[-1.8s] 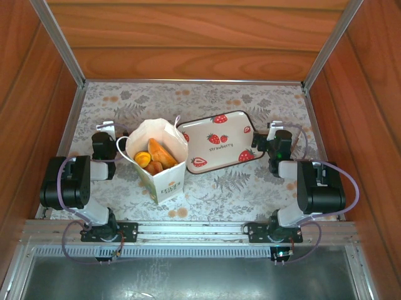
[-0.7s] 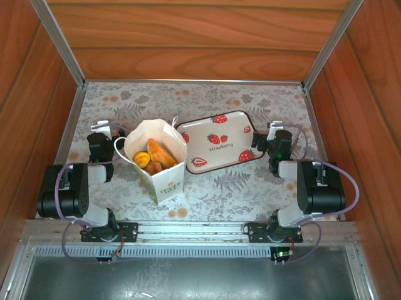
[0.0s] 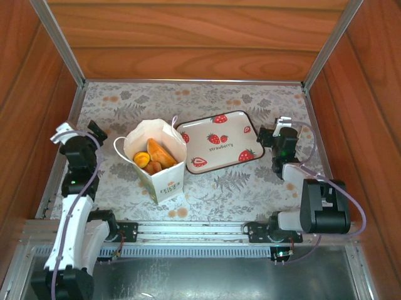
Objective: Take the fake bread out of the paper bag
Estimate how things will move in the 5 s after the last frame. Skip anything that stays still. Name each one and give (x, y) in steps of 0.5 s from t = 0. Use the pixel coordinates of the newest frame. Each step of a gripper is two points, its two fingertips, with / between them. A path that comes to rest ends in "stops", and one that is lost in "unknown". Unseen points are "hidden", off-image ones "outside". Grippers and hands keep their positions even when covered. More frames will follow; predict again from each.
white paper bag: (157, 160) (157, 160) (157, 160) (157, 160) (155, 160) (153, 159) (151, 153) (147, 142) (142, 120) (140, 110) (139, 101)
yellow croissant: (142, 159) (142, 159) (142, 159) (142, 159) (141, 159) (140, 157) (140, 148) (139, 133) (131, 112) (132, 102) (133, 92)
long golden bread: (161, 154) (161, 154) (161, 154) (161, 154) (160, 154) (160, 154) (160, 149) (155, 137) (148, 118) (148, 110) (148, 104)
reddish-brown pastry: (152, 168) (152, 168) (152, 168) (152, 168) (151, 168) (148, 167) (145, 160) (142, 148) (135, 124) (134, 115) (130, 106)
robot's left gripper: (71, 137)/(92, 122) (65, 130)/(85, 111) (94, 141)/(113, 124) (113, 144)/(136, 133) (121, 157)/(135, 150) (126, 153)/(127, 152) (123, 140)/(124, 140) (123, 120)/(123, 120) (119, 99)/(120, 99) (121, 89)/(121, 89) (121, 76)/(121, 76)
robot's right gripper: (262, 126)/(284, 129) (267, 126)/(288, 131) (269, 125)/(290, 131) (270, 126)/(291, 133) (272, 126)/(293, 133) (273, 125)/(295, 133) (273, 125)/(295, 133) (272, 125)/(294, 133) (271, 120)/(292, 129) (273, 126)/(293, 135) (284, 142)/(302, 155)

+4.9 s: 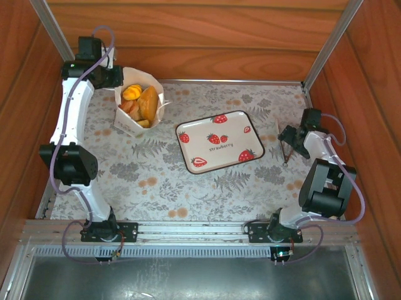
white paper bag: (138, 102) (139, 97) (141, 98) (145, 100) stops
white-tipped tongs: (287, 141) (287, 141) (287, 141) (285, 138) (280, 133) (274, 128) (271, 125) (271, 125) (271, 125) (272, 128) (273, 125)
yellow croissant: (132, 92) (138, 88) (140, 89) (146, 91) stops
long golden bread: (148, 104) (149, 104) (150, 105) (156, 108) stops
reddish-brown pastry: (129, 107) (132, 103) (133, 103) (138, 104) stops
robot's left gripper: (120, 78)/(121, 78) (130, 72)/(130, 72) (134, 73)/(135, 73) (142, 74)/(142, 74) stops
robot's right gripper: (284, 138)/(302, 151) (281, 146)/(298, 159) (279, 149)/(296, 161) (273, 142)/(290, 152) (270, 141)/(281, 144) (263, 133)/(278, 135) (262, 129)/(279, 132) (265, 128)/(276, 130) (268, 128)/(272, 129) (268, 133)/(272, 134) (269, 131)/(273, 132)

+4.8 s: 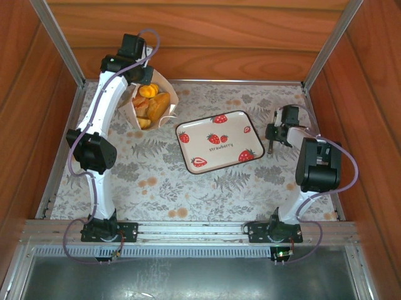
white-tipped tongs: (273, 129) (273, 117) (252, 119) (247, 116) (244, 121) (241, 139) (235, 148) (232, 151) (229, 152) (232, 153) (233, 149)
robot's right gripper: (268, 132)/(272, 133) (269, 120)/(273, 121) (248, 119)/(251, 122) (244, 115)/(248, 122) (239, 120)/(242, 126) (229, 135)/(239, 136) (231, 154)/(242, 154) (228, 154)/(241, 155) (225, 155)/(242, 156) (226, 158)/(242, 159) (232, 158)/(237, 158)

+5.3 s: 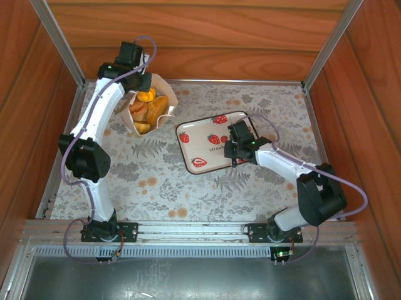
white paper bag: (146, 105) (149, 107) (153, 110) (155, 111) (156, 112) (156, 113) (157, 113) (157, 113) (157, 112) (156, 109) (155, 106)
white-tipped tongs: (234, 146) (221, 137) (208, 129) (196, 122) (189, 118) (182, 114) (180, 114) (177, 113) (179, 114) (186, 116) (193, 119)
yellow croissant: (147, 95) (151, 97) (155, 99) (158, 100) (158, 101) (157, 102) (158, 102) (158, 102) (161, 102) (167, 101) (173, 101)
reddish-brown pastry: (138, 109) (144, 110) (149, 111) (152, 112) (152, 113) (152, 114) (153, 113) (153, 113) (153, 112) (153, 110) (152, 108)
small yellow bread: (142, 127) (146, 128) (150, 128) stops
robot's left gripper: (143, 82)/(143, 82) (150, 86)/(150, 86) (159, 88)/(159, 88) (162, 90)/(163, 90) (160, 90)/(161, 90) (159, 91)/(160, 91) (159, 90)/(160, 91) (160, 91)/(161, 91) (162, 92)/(162, 92) (160, 89)/(161, 89) (157, 83)/(158, 83)
robot's right gripper: (229, 149)/(233, 150) (214, 128)/(218, 128) (203, 121)/(208, 123) (193, 127)/(200, 130) (186, 126)/(192, 131) (178, 117)/(184, 122) (173, 115)/(180, 120) (171, 112)/(178, 119) (173, 116)/(177, 119) (180, 118)/(184, 120) (190, 124)/(194, 126)

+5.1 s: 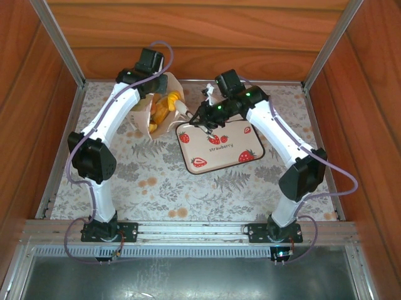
white-tipped tongs: (194, 119) (207, 115) (221, 110) (239, 137) (253, 159) (256, 163) (252, 161) (252, 158) (245, 142) (219, 115) (197, 109)
yellow croissant: (174, 101) (187, 89) (201, 77) (227, 115) (248, 147) (253, 152) (248, 152) stops
robot's right gripper: (190, 124)/(194, 125) (192, 118)/(197, 120) (216, 114)/(220, 115) (240, 153)/(245, 155) (246, 167)/(251, 169) (248, 171)/(253, 173) (243, 168)/(250, 172) (243, 163)/(252, 167) (240, 149)/(247, 154) (214, 115)/(220, 118) (188, 118)/(194, 120)

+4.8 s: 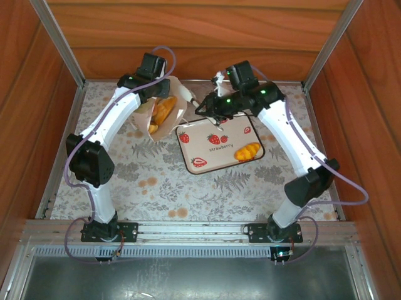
white-tipped tongs: (200, 107) (188, 113) (176, 119) (173, 121) (172, 121) (172, 121) (170, 120) (169, 119) (169, 118) (170, 116) (177, 116)
robot's right gripper: (196, 113)/(202, 115) (178, 121)/(184, 122) (173, 124)/(180, 126) (170, 126)/(177, 128) (170, 127)/(177, 130) (169, 126)/(176, 129) (167, 126)/(174, 130) (166, 124)/(173, 127) (166, 123)/(171, 126) (167, 120)/(171, 123) (174, 120)/(178, 122)

